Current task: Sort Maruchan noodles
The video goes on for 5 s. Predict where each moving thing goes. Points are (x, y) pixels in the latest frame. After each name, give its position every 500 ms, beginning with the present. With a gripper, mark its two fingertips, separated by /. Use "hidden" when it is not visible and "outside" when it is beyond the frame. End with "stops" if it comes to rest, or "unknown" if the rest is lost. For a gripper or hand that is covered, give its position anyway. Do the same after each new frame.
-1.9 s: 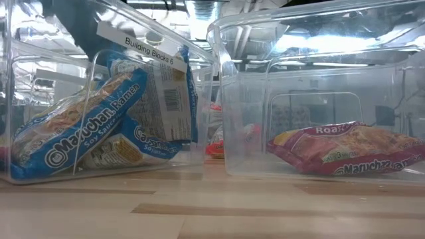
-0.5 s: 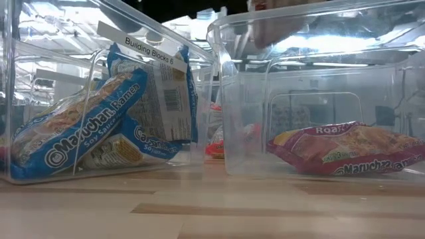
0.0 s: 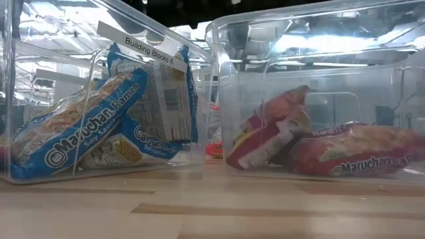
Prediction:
robot's left gripper: outside outside outside outside outside outside (132, 0)/outside (134, 3)/outside stops
robot's right gripper: (268, 6)/(269, 9) (270, 5)/(270, 9) (270, 6)/(270, 10) (270, 7)/(270, 11) outside outside outside outside outside outside outside

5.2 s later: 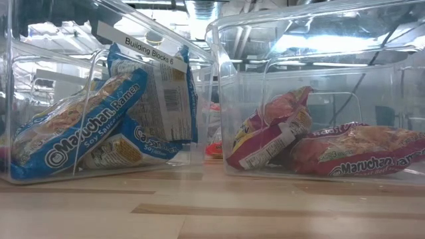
blue soy sauce ramen packet: hidden hidden hidden hidden (118, 30) (84, 46) (61, 56) stops
robot's left gripper: (134, 5)/outside (134, 5)/outside (134, 5)/outside (135, 10)/outside stops
robot's right gripper: outside outside outside outside outside outside (283, 13)/(280, 29) outside outside outside outside

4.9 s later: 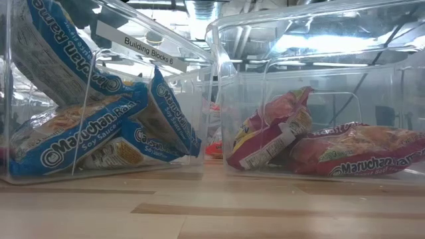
maroon roast beef ramen packet: (269, 129) (269, 129) (269, 129) (269, 129) (269, 129) (274, 141) stops
maroon roast beef ramen packet: hidden hidden hidden hidden (308, 10) (307, 68) stops
robot's left gripper: (135, 13)/outside (135, 13)/outside (135, 13)/outside (135, 13)/outside (135, 13)/outside (135, 13)/outside (135, 20)/(129, 5) (134, 13)/outside (133, 10)/outside outside outside
robot's right gripper: outside outside outside outside outside outside (359, 12)/(361, 19) (316, 34)/(323, 46) (264, 9)/(261, 27) (251, 27)/(251, 43) (251, 31)/(251, 47)

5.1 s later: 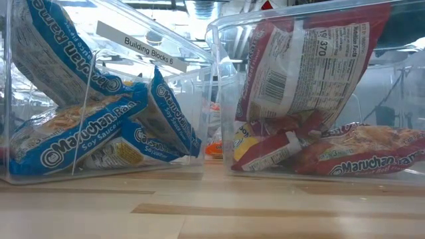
robot's right gripper: (251, 33)/(251, 49) (251, 36)/(251, 51) (250, 42)/(251, 55) (250, 42)/(251, 56) (250, 43)/(251, 57) (250, 44)/(251, 58) (250, 44)/(251, 58) (250, 44)/(251, 58) (250, 45)/(251, 58) (249, 47)/(251, 60) (250, 52)/(251, 64)

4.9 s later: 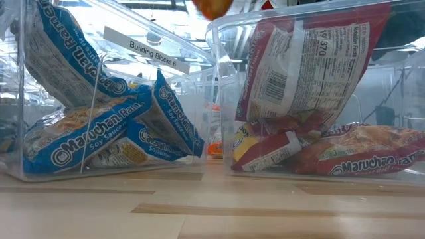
orange ramen packet: (212, 2) (234, 38) (235, 61) (228, 101) (227, 110) stops
robot's left gripper: outside (231, 17)/(231, 17) (223, 9)/(224, 8) outside outside outside outside (127, 6)/outside outside outside outside
robot's right gripper: (250, 49)/(251, 62) (250, 53)/(252, 65) (250, 54)/(252, 66) (250, 55)/(252, 67) (250, 54)/(252, 67) (250, 53)/(252, 66) (249, 27)/(250, 43) (248, 9)/(248, 28) (247, 13)/(247, 32) (247, 16)/(247, 34) (246, 20)/(247, 37)

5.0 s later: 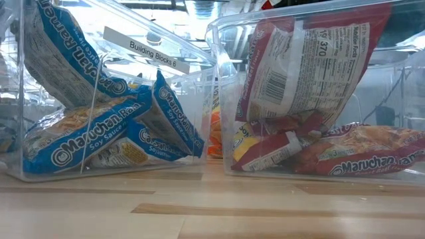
maroon roast beef ramen packet: hidden hidden hidden hidden hidden (258, 13) (271, 27) (292, 50) (317, 77) (342, 105) (352, 116)
robot's left gripper: outside outside outside outside outside outside outside outside outside (135, 15)/(134, 15) (114, 46)/(114, 46)
robot's right gripper: (246, 20)/(247, 37) (245, 26)/(247, 42) (245, 26)/(247, 42) (245, 27)/(247, 43) (245, 27)/(247, 43) (245, 27)/(247, 43) (245, 28)/(247, 44) (245, 28)/(247, 44) (245, 30)/(247, 46) (245, 29)/(247, 45) (246, 34)/(248, 49)

